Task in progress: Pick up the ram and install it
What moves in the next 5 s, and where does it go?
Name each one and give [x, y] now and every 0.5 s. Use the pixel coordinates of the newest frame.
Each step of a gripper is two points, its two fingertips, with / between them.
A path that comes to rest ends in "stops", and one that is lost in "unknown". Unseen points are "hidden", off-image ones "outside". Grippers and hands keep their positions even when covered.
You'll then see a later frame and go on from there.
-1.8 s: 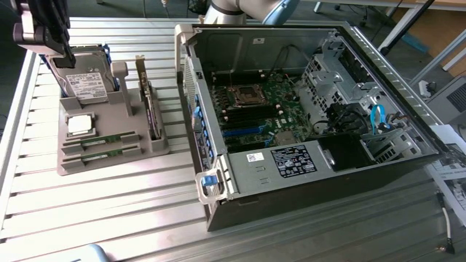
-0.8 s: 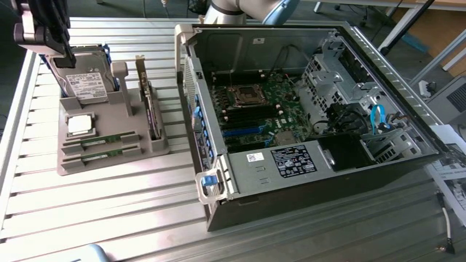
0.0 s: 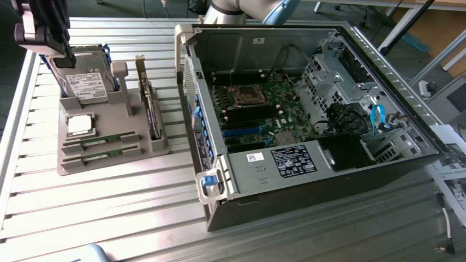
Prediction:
black robot gripper: [66, 67]/[68, 63] [67, 70]/[69, 66] [69, 73]/[70, 69] [70, 76]/[71, 71] [71, 78]/[72, 74] [72, 80]/[73, 76] [72, 82]/[74, 78] [73, 84]/[75, 80] stops

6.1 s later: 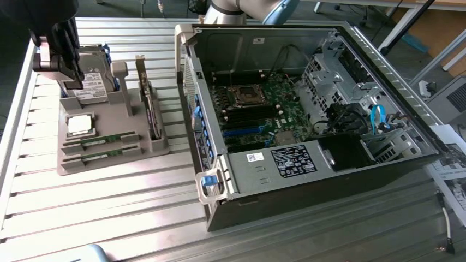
black robot gripper: [74, 89]/[76, 84] [74, 90]/[76, 86] [74, 91]/[76, 87] [75, 93]/[76, 89] [76, 95]/[77, 91] [77, 98]/[78, 94] [78, 101]/[79, 96] [79, 103]/[80, 99] [80, 105]/[81, 101] stops

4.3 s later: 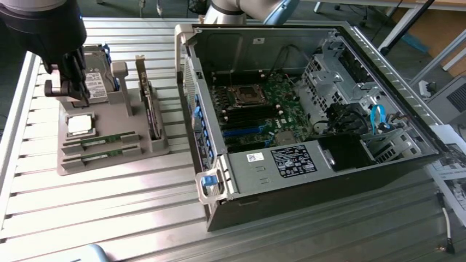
black robot gripper: [81, 106]/[82, 102] [81, 107]/[82, 103] [81, 108]/[82, 104] [82, 109]/[82, 105] [82, 111]/[82, 106] [82, 113]/[82, 109] [81, 115]/[82, 111] [81, 117]/[82, 113] stops

